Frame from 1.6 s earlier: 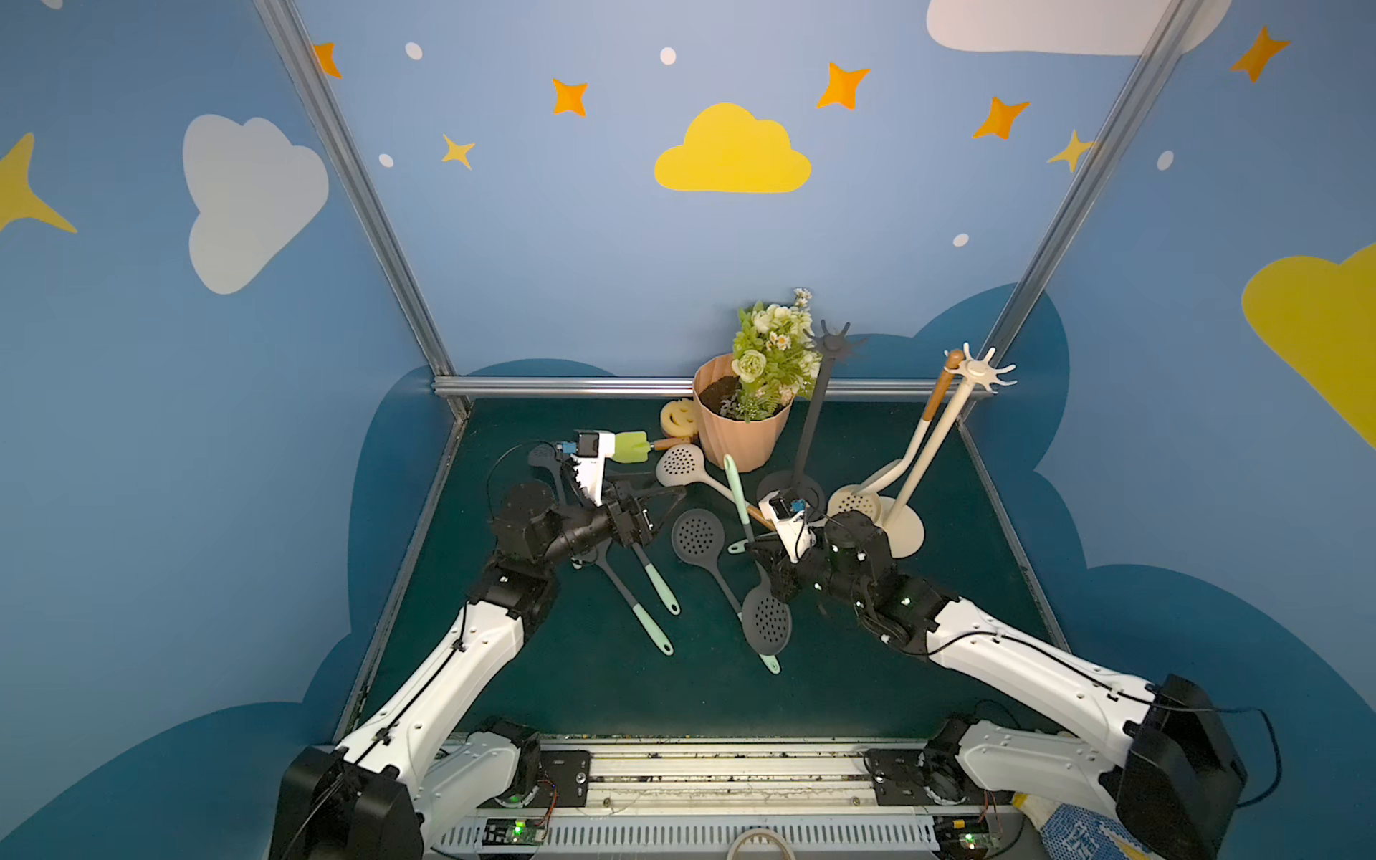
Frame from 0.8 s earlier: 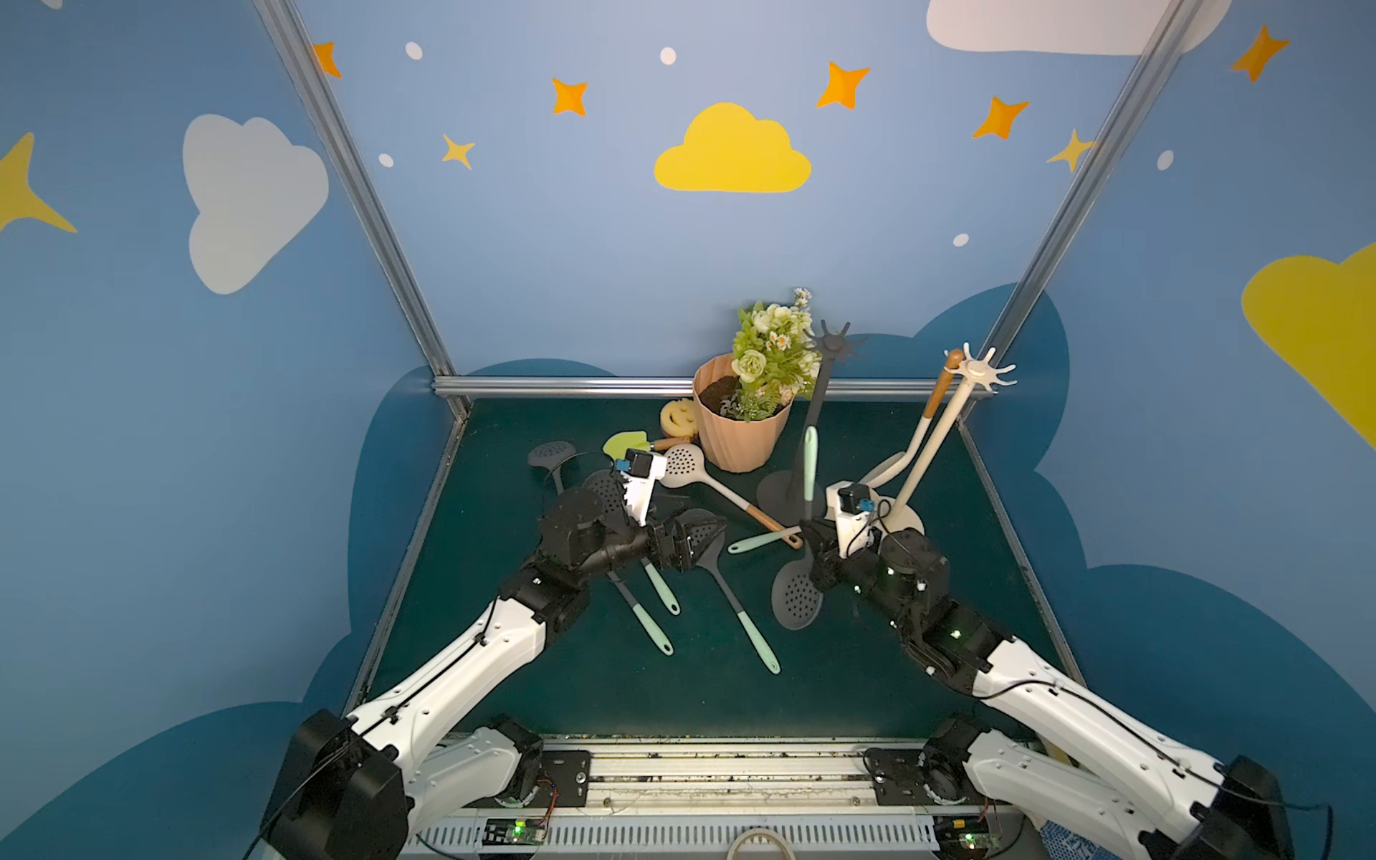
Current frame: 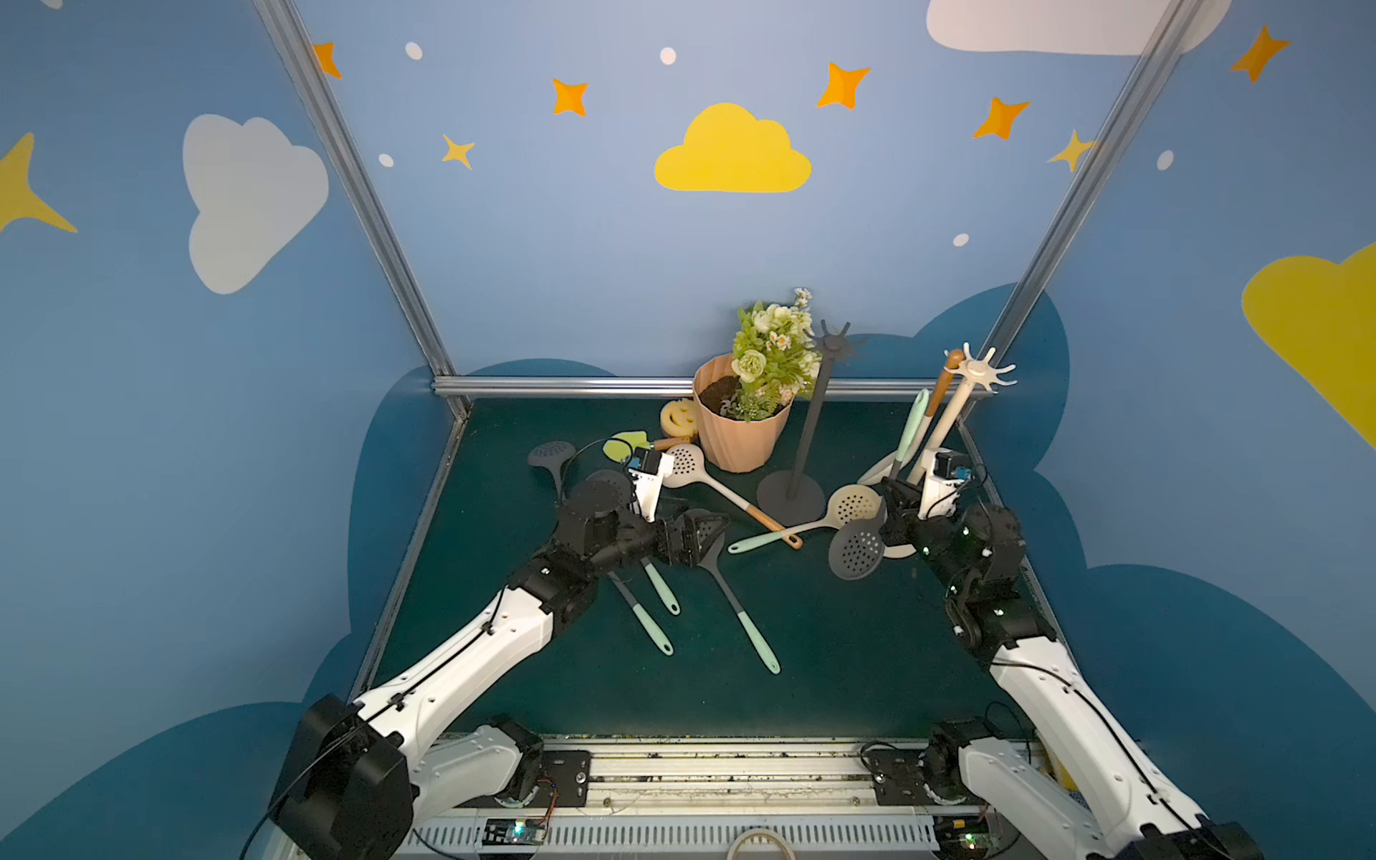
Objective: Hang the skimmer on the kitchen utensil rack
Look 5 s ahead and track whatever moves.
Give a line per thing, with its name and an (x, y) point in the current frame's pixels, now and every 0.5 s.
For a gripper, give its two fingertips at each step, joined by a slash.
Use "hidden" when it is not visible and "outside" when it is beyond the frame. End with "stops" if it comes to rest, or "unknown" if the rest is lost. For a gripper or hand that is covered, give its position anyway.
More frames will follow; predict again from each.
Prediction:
dark gray skimmer with mint handle: (881, 499) (884, 489) (886, 479) stops
right gripper: (890, 482)/(886, 494) (893, 473)/(888, 486) (896, 465)/(890, 478) stops

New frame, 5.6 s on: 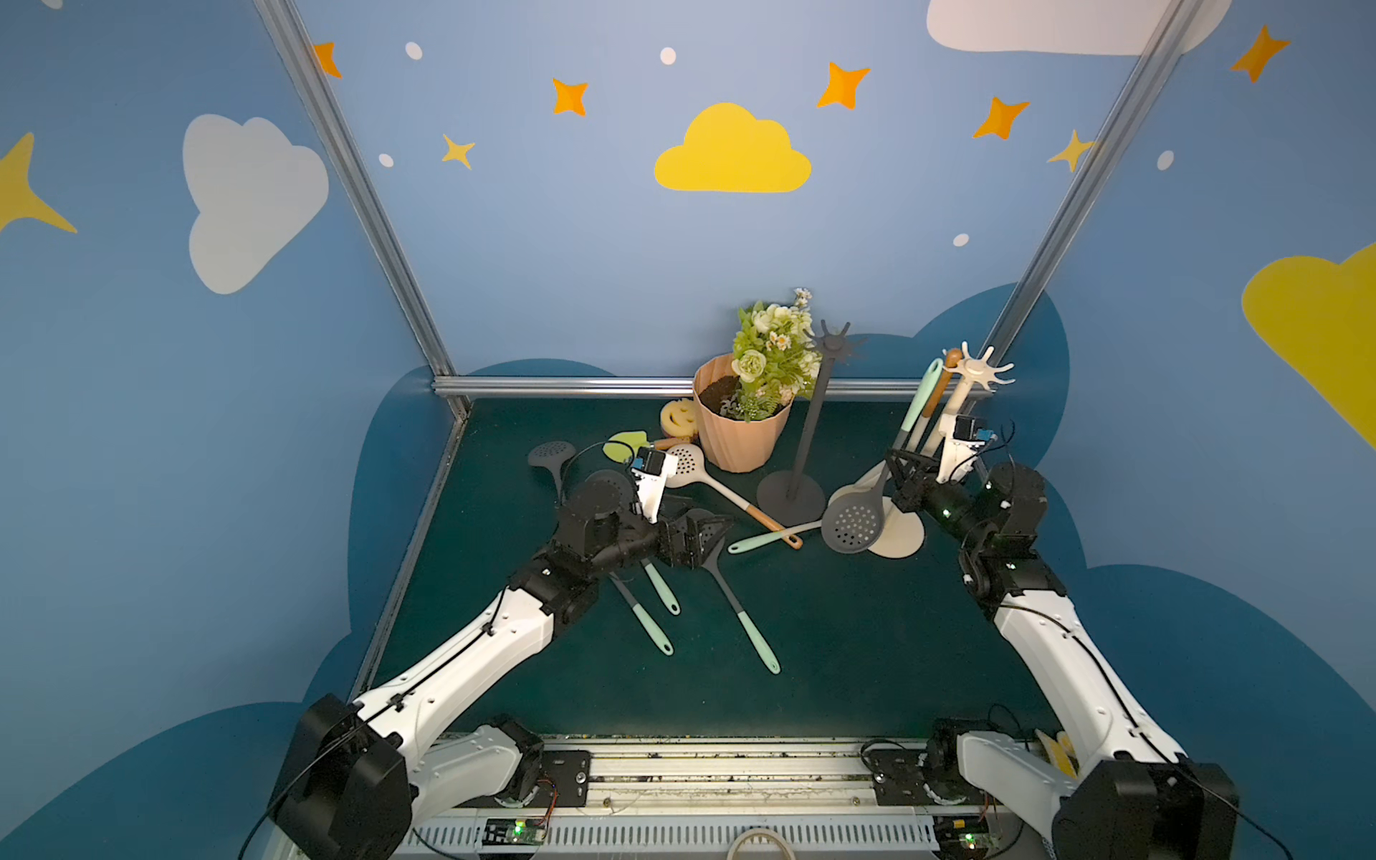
right gripper: (892, 454)/(886, 467) (894, 454)/(887, 467) (894, 452)/(889, 465) (896, 450)/(891, 463) (897, 451)/(892, 464) (899, 454)/(894, 467) (901, 456)/(894, 469) (902, 460)/(891, 473) (861, 524)/(854, 548) (802, 573)/(800, 598) (798, 580)/(798, 604)

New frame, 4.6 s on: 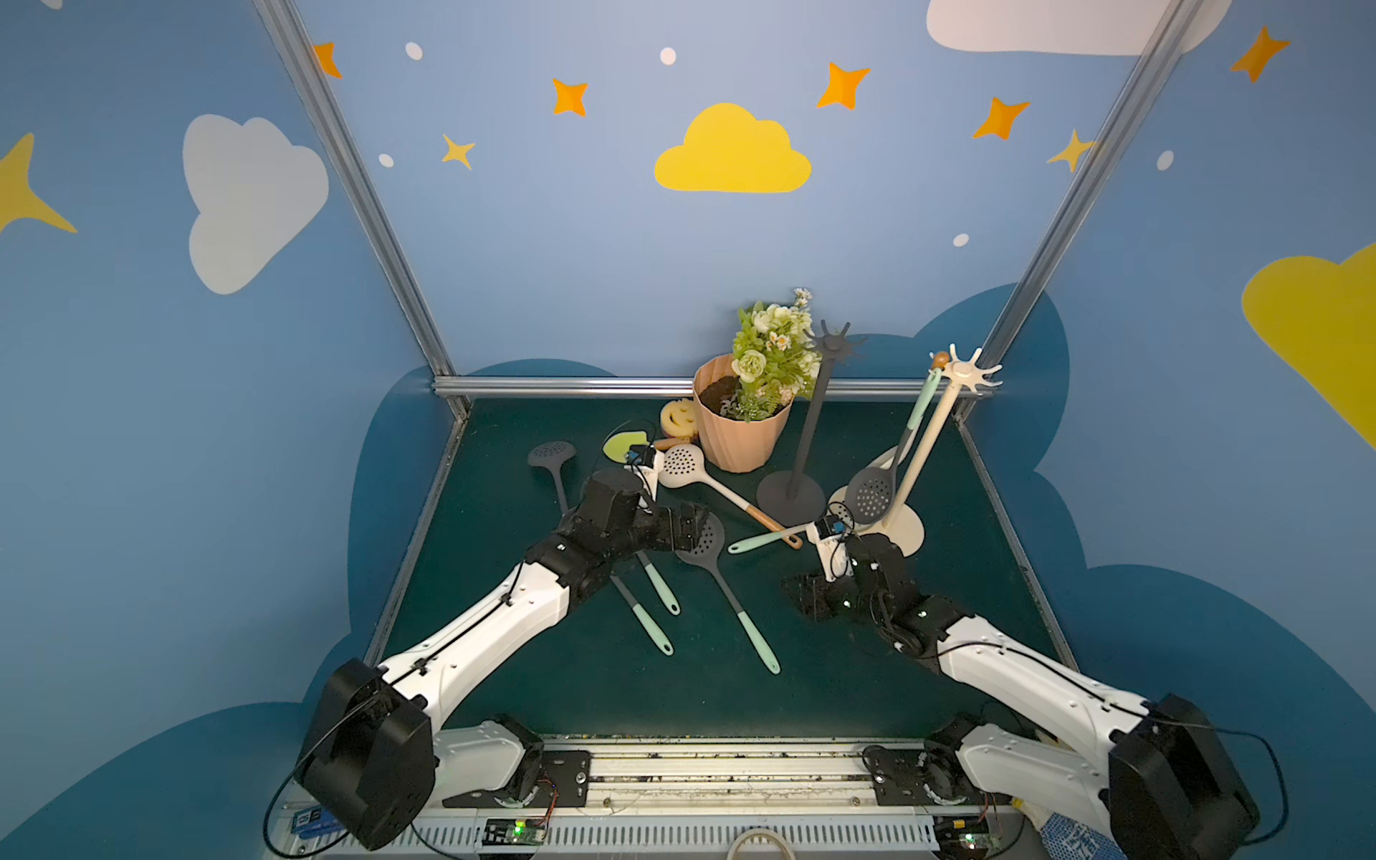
cream skimmer with mint handle: (817, 520) (817, 520) (817, 520) (816, 519) (816, 514) (817, 510) (817, 512) (817, 514) (813, 511) (803, 519) (795, 545)
left gripper: (714, 514)/(707, 540) (727, 525)/(720, 546) (761, 539)/(751, 559) (762, 535)/(754, 553) (758, 517)/(751, 531) (761, 505)/(756, 518) (766, 508)/(760, 520) (769, 512)/(762, 522) (768, 503)/(763, 515) (757, 498)/(753, 511) (746, 506)/(741, 519)
right gripper: (791, 580)/(789, 604) (800, 580)/(800, 604) (812, 579)/(814, 604) (821, 578)/(823, 603) (831, 574)/(833, 599) (839, 573)/(841, 599) (839, 575)/(841, 601) (839, 575)/(841, 601) (840, 573)/(842, 599) (835, 568)/(839, 595) (815, 564)/(819, 593)

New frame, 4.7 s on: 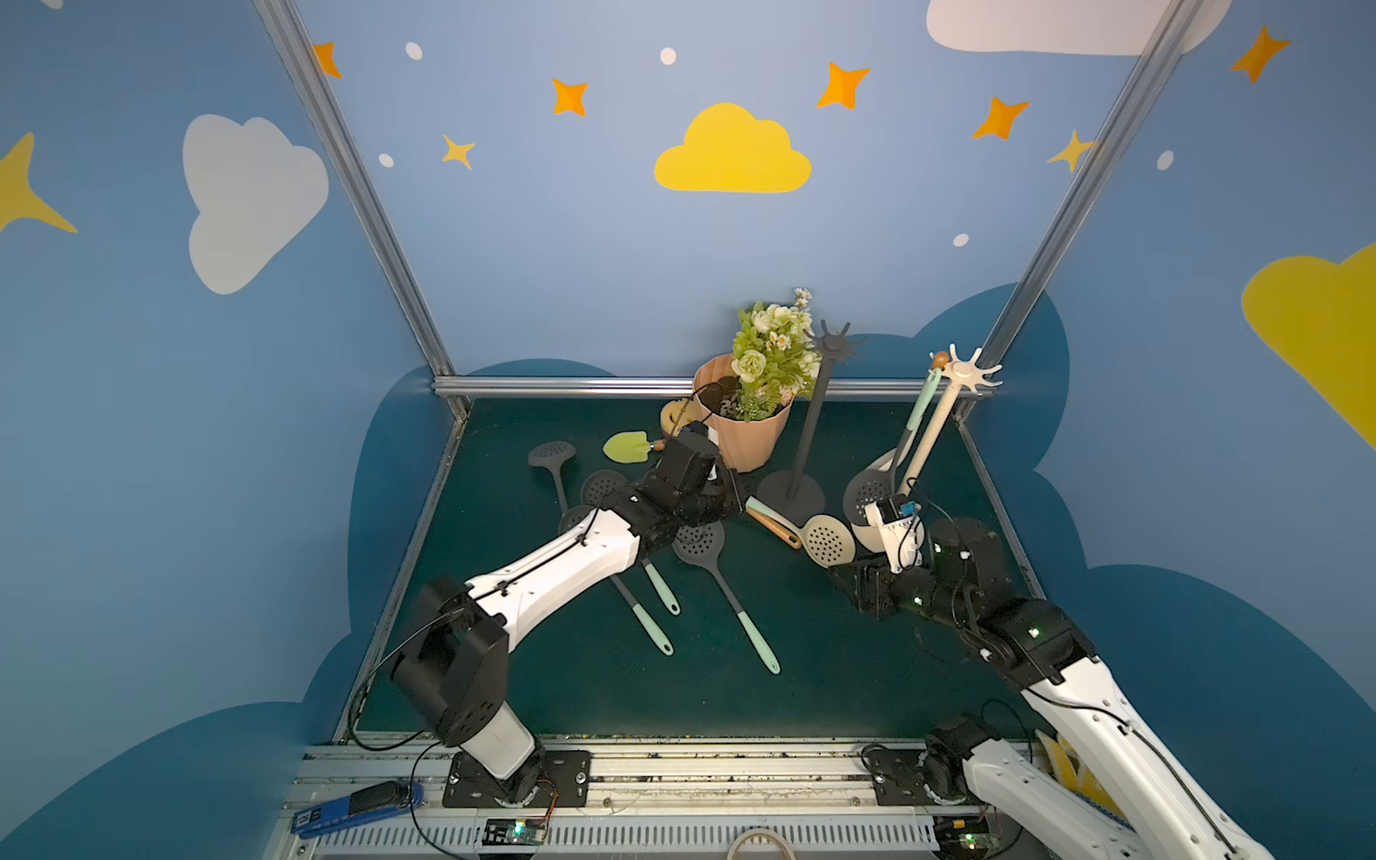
cream skimmer with mint handle: (798, 525) (793, 559) (789, 593) (791, 600) (799, 600) (855, 556) (891, 513) (898, 498) (899, 497) (901, 490) (904, 481)
left gripper: (750, 499)/(746, 512) (743, 511)/(738, 524) (736, 524)/(729, 537) (740, 529)/(731, 542) (750, 513)/(733, 538) (729, 505)/(717, 532) (728, 513)/(716, 540) stops
right gripper: (832, 565)/(836, 593) (803, 562)/(807, 593) (774, 559)/(778, 593) (770, 559)/(768, 578) (782, 563)/(778, 574) (853, 515)/(854, 528) (901, 474)/(900, 487) (913, 458)/(911, 471) (914, 456)/(912, 469) (918, 457)/(913, 473) (924, 459)/(915, 479)

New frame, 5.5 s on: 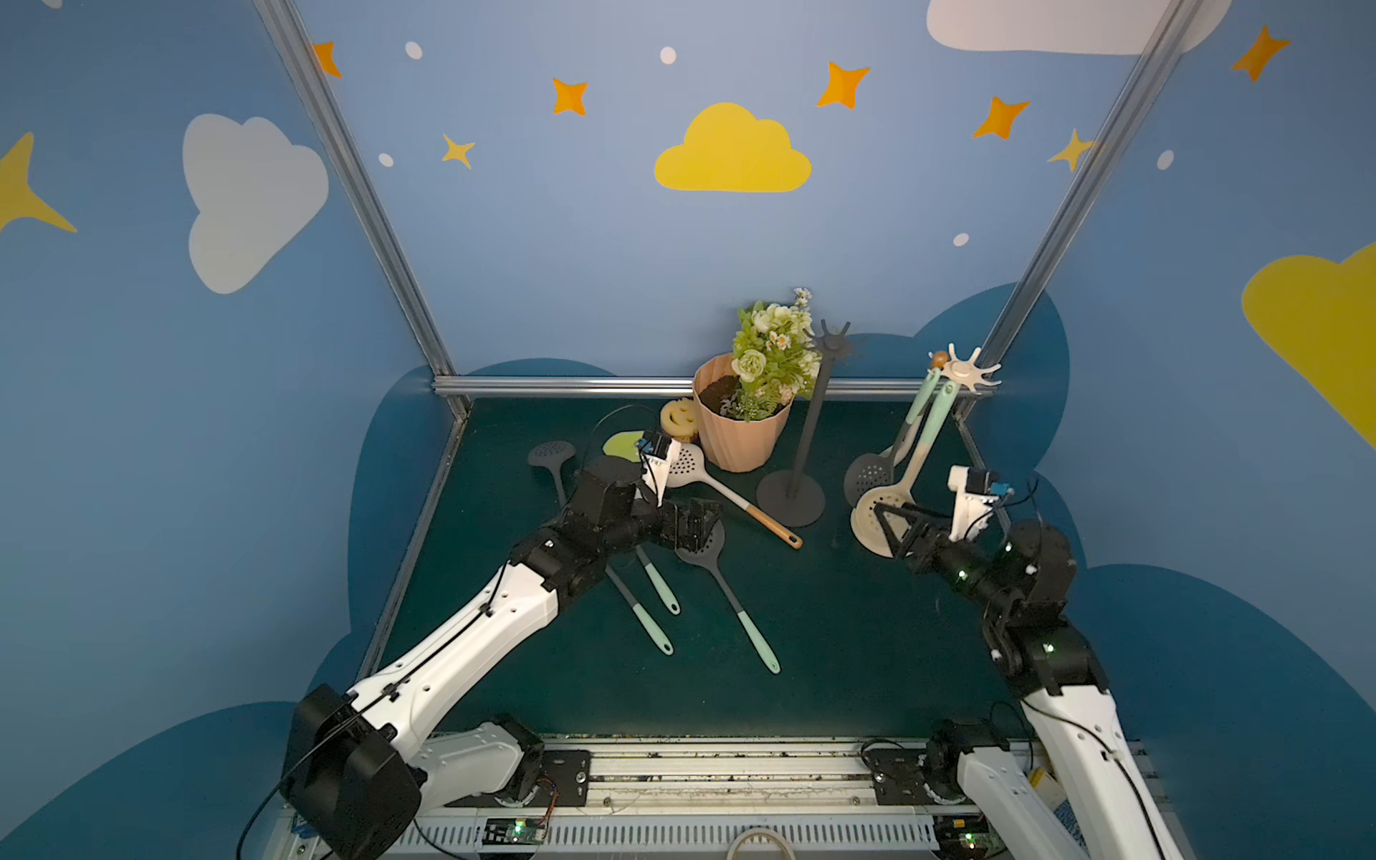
large gray skimmer with mint handle: (720, 580) (720, 580) (720, 580) (721, 580) (723, 576) (710, 551) (699, 512) (699, 493) (701, 494) (706, 495) (726, 523)
left gripper: (725, 510)/(714, 535) (709, 503)/(702, 529) (703, 514)/(689, 537) (699, 516)/(685, 530) (687, 520)/(677, 531) (659, 515)/(652, 526) (633, 514)/(628, 526) (635, 510)/(631, 521) (639, 511)/(635, 522) (641, 509)/(640, 522) (644, 507)/(656, 523)
right gripper: (877, 505)/(884, 531) (800, 578)/(801, 604) (768, 591)/(771, 615) (763, 600)/(768, 623) (766, 597)/(770, 621) (783, 573)/(780, 596) (795, 535)/(784, 555) (792, 502)/(777, 520) (785, 477)/(773, 490) (786, 470)/(778, 484) (793, 483)/(787, 498)

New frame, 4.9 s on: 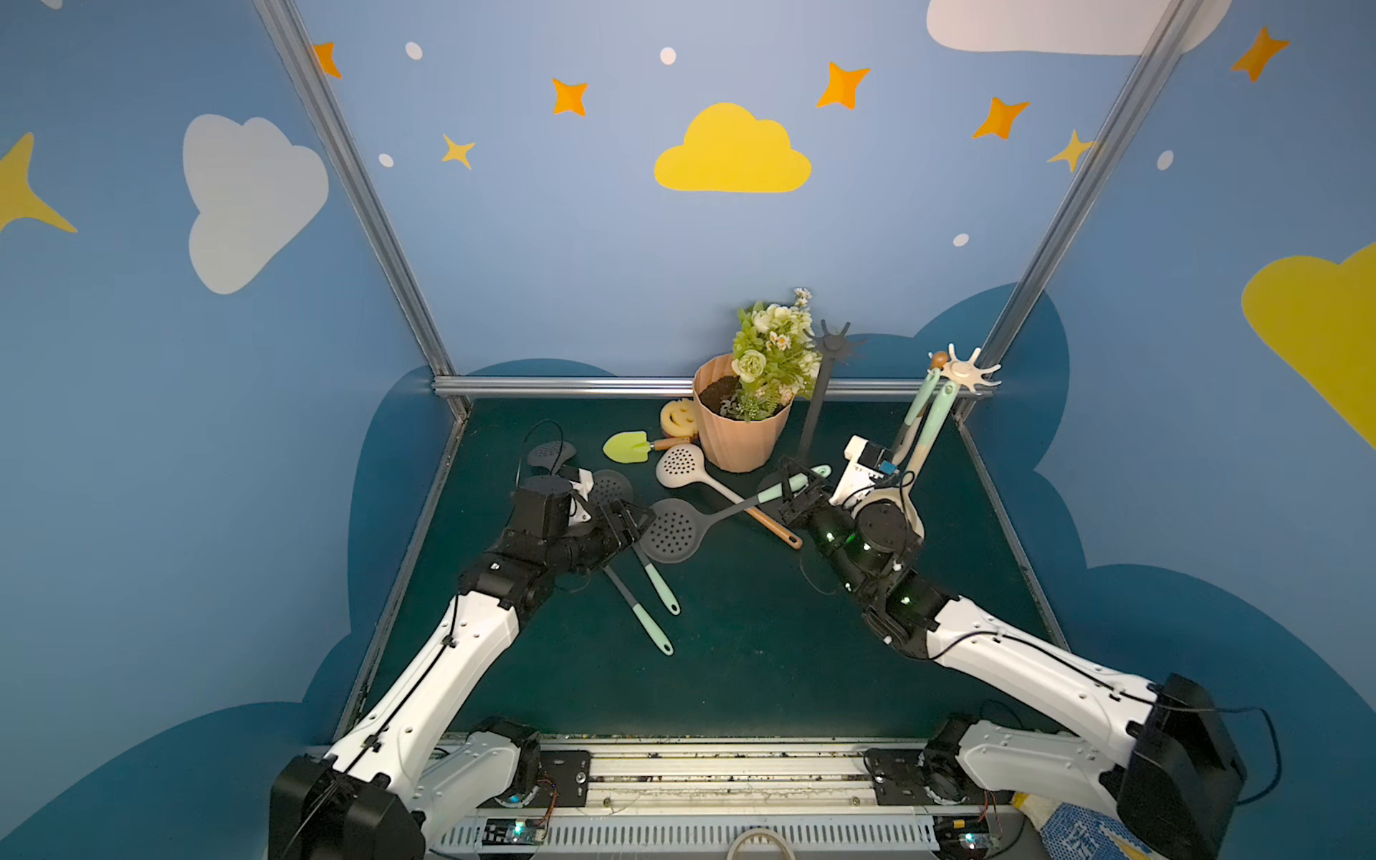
large gray skimmer with mint handle: (720, 514) (750, 559) (757, 604) (768, 608) (759, 612) (756, 584) (739, 550) (735, 544) (768, 540) (823, 534) (866, 529)
left gripper: (641, 505)/(654, 520) (656, 516)/(664, 533) (753, 570)/(742, 593) (792, 562)/(776, 586) (797, 551)/(789, 565) (770, 520)/(762, 533) (732, 489)/(728, 502) (725, 482)/(720, 497) (725, 475)/(720, 492) (726, 464)/(720, 484) (727, 456)/(720, 477)
right gripper: (791, 477)/(785, 492) (802, 505)/(795, 522) (783, 525)/(785, 542) (799, 529)/(799, 546) (794, 524)/(794, 542) (779, 507)/(774, 532) (762, 544)/(754, 565) (724, 535)/(722, 556) (752, 513)/(751, 532) (812, 509)/(811, 525) (860, 505)/(858, 520)

